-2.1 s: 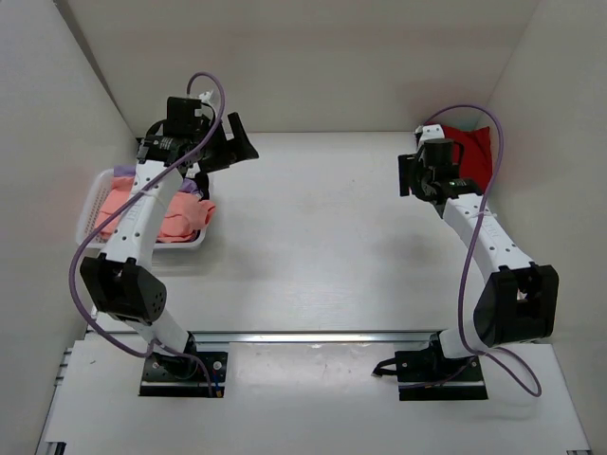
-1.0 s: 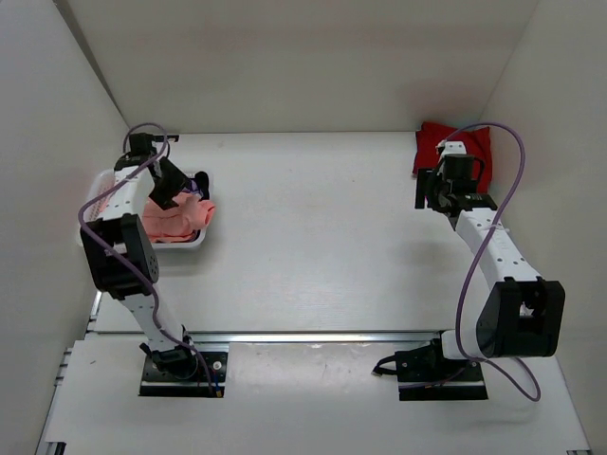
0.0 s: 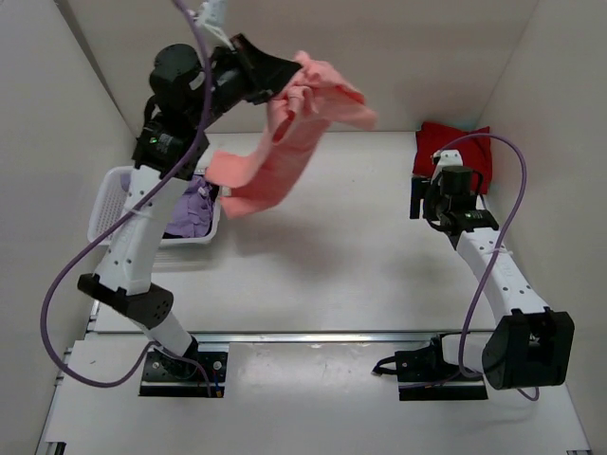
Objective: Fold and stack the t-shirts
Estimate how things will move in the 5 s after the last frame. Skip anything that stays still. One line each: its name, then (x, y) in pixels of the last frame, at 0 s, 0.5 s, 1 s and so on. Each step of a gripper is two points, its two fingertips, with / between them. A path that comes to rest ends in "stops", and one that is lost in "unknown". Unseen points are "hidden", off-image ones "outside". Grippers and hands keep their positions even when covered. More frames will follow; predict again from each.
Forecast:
pink t-shirt: (289, 137) (313, 208) (292, 230) (292, 230) (292, 229) (291, 229) (289, 230) (289, 231) (312, 223) (331, 223) (322, 258)
robot's left gripper: (298, 64)/(298, 64) (249, 188)/(255, 178) (288, 231)/(297, 223) (284, 276)/(298, 267) (291, 255)/(291, 255) (272, 198)/(272, 198) (258, 218)/(258, 218) (254, 226)/(254, 226) (248, 187)/(248, 187) (251, 218)/(251, 218) (254, 281)/(254, 281)
robot's right gripper: (416, 205)/(445, 204) (414, 213)/(444, 213) (367, 239)/(393, 235) (371, 239)/(397, 243) (360, 235)/(380, 243) (360, 211)/(373, 221) (348, 212)/(361, 223) (350, 216)/(353, 218) (381, 195)/(383, 195) (405, 227)/(409, 228) (393, 271)/(403, 277)

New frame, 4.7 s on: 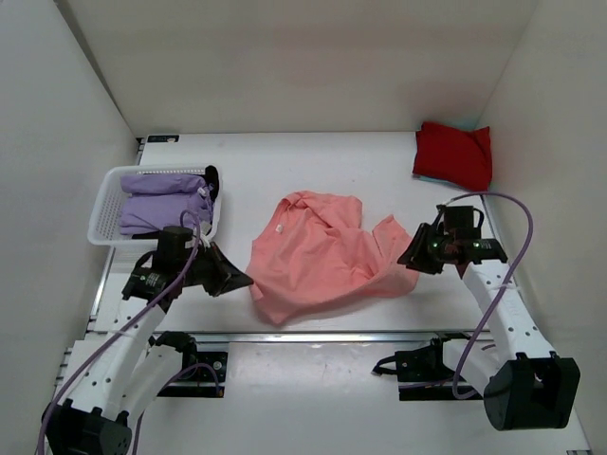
pink t-shirt: (324, 258) (321, 258) (321, 258) (326, 253) (344, 200) (360, 169) (355, 150) (358, 95) (339, 202) (335, 259) (334, 273)
robot's left gripper: (252, 279)/(252, 279) (254, 281)/(254, 281) (253, 283)/(253, 283) (252, 281)/(252, 281) (216, 117)/(216, 117) (166, 71)/(166, 71) (242, 67)/(242, 67) (221, 50)/(221, 50) (241, 256)/(241, 256) (245, 284)/(245, 284) (242, 277)/(245, 272)
robot's right gripper: (400, 261)/(407, 264) (389, 267)/(403, 275) (386, 257)/(399, 266) (398, 255)/(400, 256) (471, 159)/(473, 160) (549, 123)/(553, 125) (463, 124)/(465, 125) (486, 69)/(488, 70) (434, 247)/(436, 248) (425, 296)/(427, 298) (421, 278)/(431, 288)

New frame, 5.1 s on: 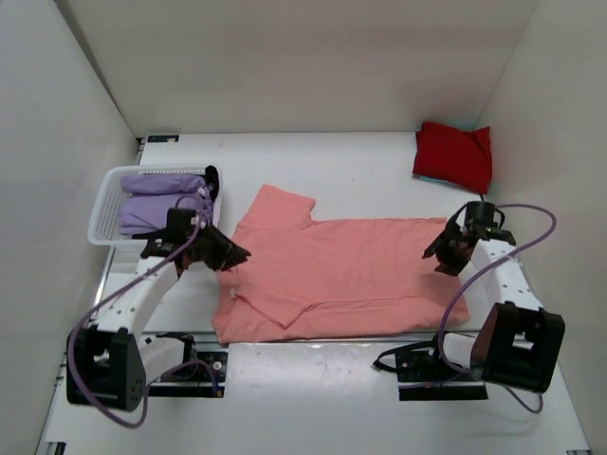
pink t-shirt: (334, 273) (334, 273) (334, 273) (332, 245) (330, 238) stops
robot's left gripper: (247, 258)/(250, 253) (266, 243)/(269, 239) (270, 246)/(273, 243) (270, 211)/(273, 208) (270, 206)/(274, 204) (266, 224)/(269, 222) (266, 230)/(269, 229) stops
robot's right gripper: (425, 257)/(436, 268) (430, 250)/(442, 256) (420, 271)/(432, 276) (415, 242)/(426, 247) (435, 249)/(446, 255) (403, 279)/(413, 283) (419, 283)/(429, 288) (434, 279)/(442, 283) (425, 278)/(437, 283) (437, 292)/(439, 293) (435, 285)/(446, 289)

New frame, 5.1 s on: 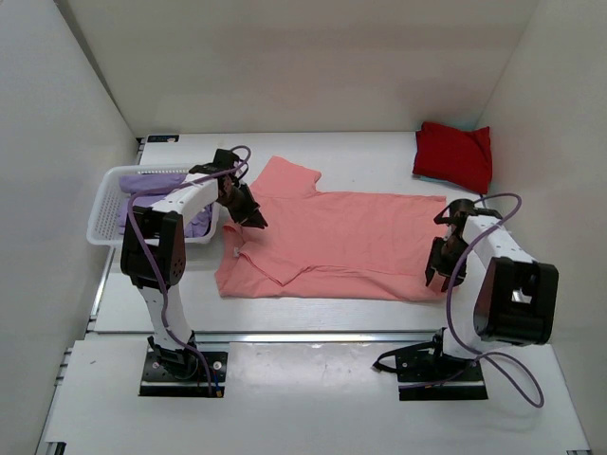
pink t-shirt: (330, 238) (331, 239) (338, 240) (331, 233) (323, 226) stops
robot's left gripper: (264, 226)/(266, 224) (261, 225)/(264, 223) (268, 231)/(270, 229) (282, 238)/(283, 238) (262, 214)/(262, 214) stops
robot's right gripper: (429, 284)/(443, 289) (436, 290)/(438, 290) (439, 280)/(449, 284) (437, 265)/(447, 270) (428, 254)/(436, 257) (409, 274)/(418, 276) (412, 289)/(416, 289) (424, 281)/(426, 282) (422, 275)/(431, 278) (417, 281)/(428, 283) (436, 275)/(438, 276)

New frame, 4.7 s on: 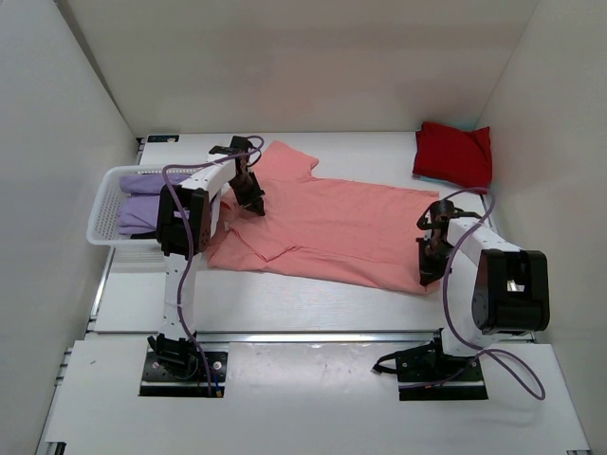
robot's left gripper: (263, 214)/(263, 214) (263, 214)/(263, 214) (262, 214)/(263, 214) (261, 215)/(261, 214) (266, 187)/(271, 184) (264, 159)/(275, 153) (243, 157)/(256, 149) (264, 160)/(272, 157) (269, 162)/(269, 162) (266, 156)/(266, 156) (260, 155)/(260, 155)
robot's right gripper: (423, 283)/(425, 283) (446, 272)/(449, 273) (447, 259)/(450, 260) (439, 266)/(453, 274) (430, 234)/(444, 241) (421, 203)/(435, 210) (419, 196)/(434, 203) (422, 197)/(443, 208) (425, 189)/(440, 198) (429, 190)/(431, 191) (436, 186)/(438, 187)

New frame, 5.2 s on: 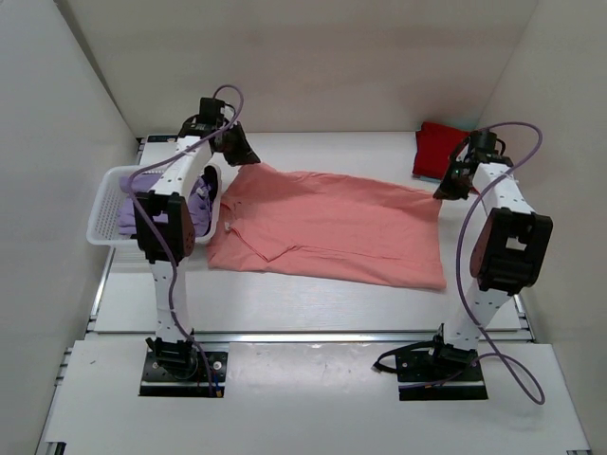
pink t-shirt: (324, 227) (323, 243) (323, 245) (323, 245) (332, 240) (338, 225) (319, 230) (318, 230) (318, 230) (316, 232) (315, 223)
robot's left gripper: (258, 161)/(258, 161) (239, 205)/(239, 205) (237, 220)/(238, 219) (255, 201)/(259, 199) (279, 244)/(279, 244) (299, 188)/(299, 188) (298, 179)/(298, 179) (281, 195)/(295, 188) (260, 324)/(274, 316) (293, 317)/(294, 316) (288, 312)/(288, 312)
robot's right gripper: (436, 196)/(438, 197) (435, 237)/(437, 238) (438, 246)/(448, 251) (426, 230)/(435, 234) (418, 235)/(420, 236) (381, 277)/(382, 278) (336, 303)/(338, 303) (343, 258)/(359, 260) (360, 311)/(377, 314) (358, 316)/(361, 316) (350, 320)/(352, 321)

